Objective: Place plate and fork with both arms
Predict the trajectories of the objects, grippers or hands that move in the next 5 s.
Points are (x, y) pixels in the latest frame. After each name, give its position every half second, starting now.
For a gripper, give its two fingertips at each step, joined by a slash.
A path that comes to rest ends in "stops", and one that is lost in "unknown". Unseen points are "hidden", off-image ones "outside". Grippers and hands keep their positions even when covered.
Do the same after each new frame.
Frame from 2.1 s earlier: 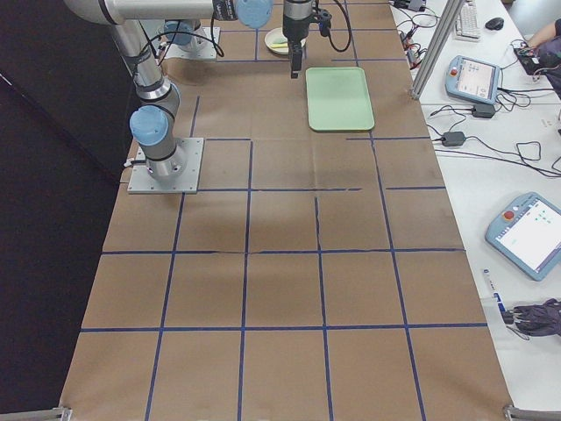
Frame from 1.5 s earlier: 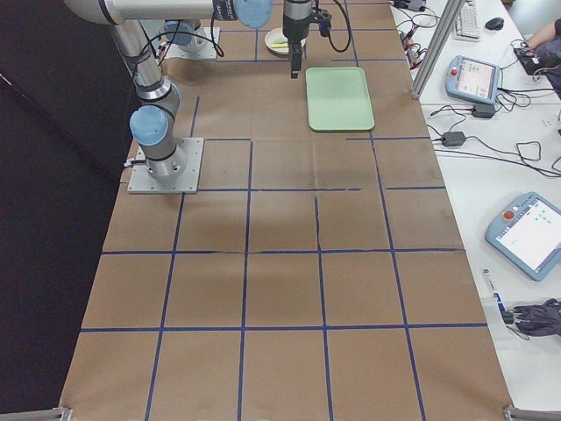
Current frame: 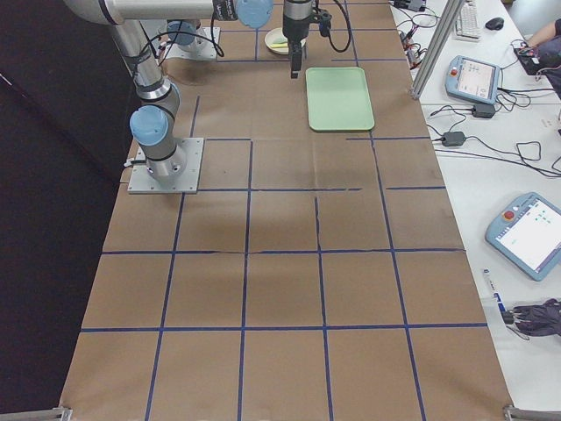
robot's left gripper: outside/(298, 6) outside/(303, 8) (307, 2)/(306, 8) (300, 16)/(299, 20) (290, 24)/(289, 28) (285, 27)/(284, 31) stops

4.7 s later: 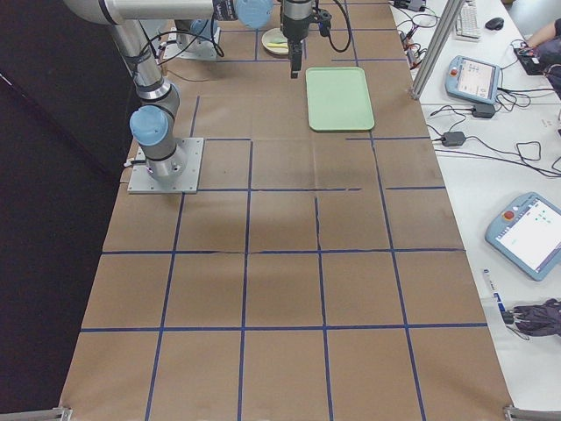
white round plate: (282, 41) (283, 41) (285, 42) (289, 42) (302, 54) (316, 67) (329, 78) (340, 85) (343, 88) stops
yellow plastic fork: (282, 46) (283, 46) (285, 46) (289, 46) (302, 59) (316, 72) (330, 84) (340, 91) (343, 95) stops
pale green spoon: (284, 39) (285, 39) (287, 40) (291, 40) (304, 53) (318, 66) (331, 77) (342, 84) (345, 88) stops
robot's left gripper: (284, 31)/(283, 31) (284, 31)/(284, 31) (286, 31)/(286, 31) (291, 33)/(291, 34) (301, 37)/(301, 37) (315, 49)/(315, 49) (325, 65)/(325, 65) (337, 73)/(337, 73) (340, 77)/(340, 77) stops

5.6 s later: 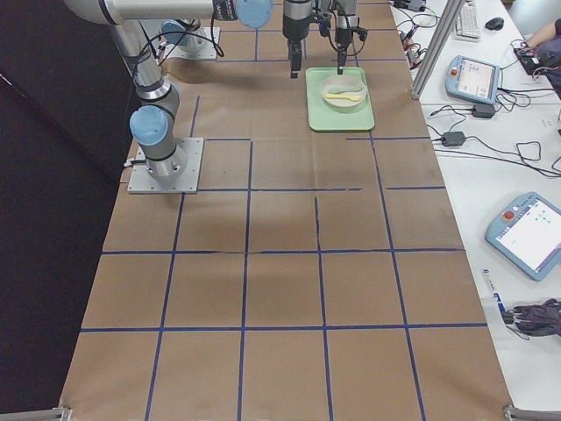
robot's left gripper: (340, 74)/(340, 75) (326, 44)/(327, 51) (300, 3)/(299, 12) outside outside outside outside outside outside stops
robot's right gripper: (292, 60)/(294, 77) (292, 60)/(294, 78) (292, 60)/(294, 77) (293, 59)/(295, 77) (302, 57)/(302, 74) (317, 53)/(318, 70) (329, 51)/(330, 65) (336, 59)/(336, 73) (339, 76)/(340, 88) (340, 86)/(341, 95) (339, 90)/(339, 98)

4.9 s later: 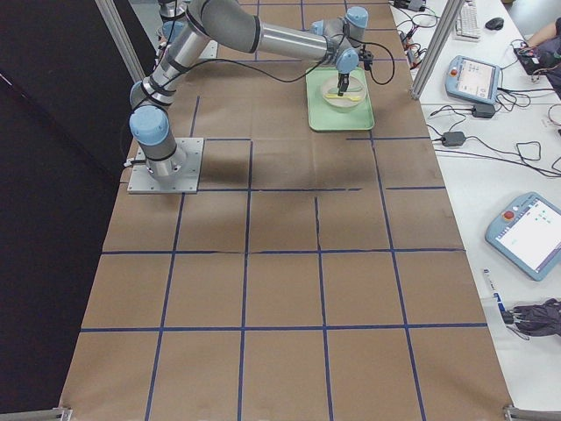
yellow plastic fork: (343, 97) (343, 97) (343, 97) (343, 97) (343, 97) (343, 95) (344, 93) (345, 90) (344, 102) (342, 117) (342, 121)
robot's right gripper: (339, 90)/(340, 97) (339, 91)/(339, 98) (340, 93)/(340, 100) (340, 93)/(340, 101) (340, 95)/(340, 101) (340, 97)/(340, 100) (343, 92)/(343, 94) (342, 88)/(342, 90) (339, 100)/(339, 103) (338, 117)/(338, 119) (337, 120)/(337, 123)

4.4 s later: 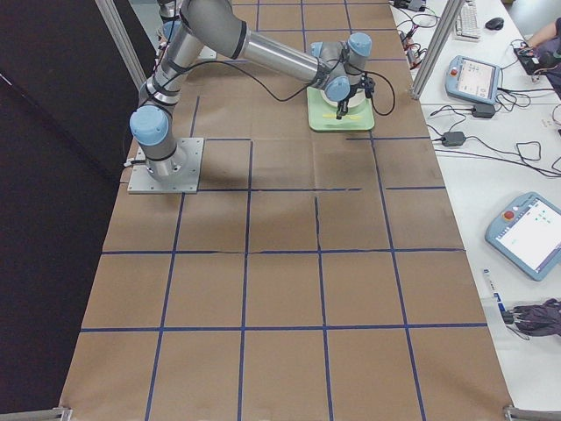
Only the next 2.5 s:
robot's right gripper: (338, 115)/(338, 118) (337, 120)/(337, 123) (339, 111)/(339, 124) (334, 95)/(335, 111) (314, 81)/(314, 98) (300, 69)/(299, 86)

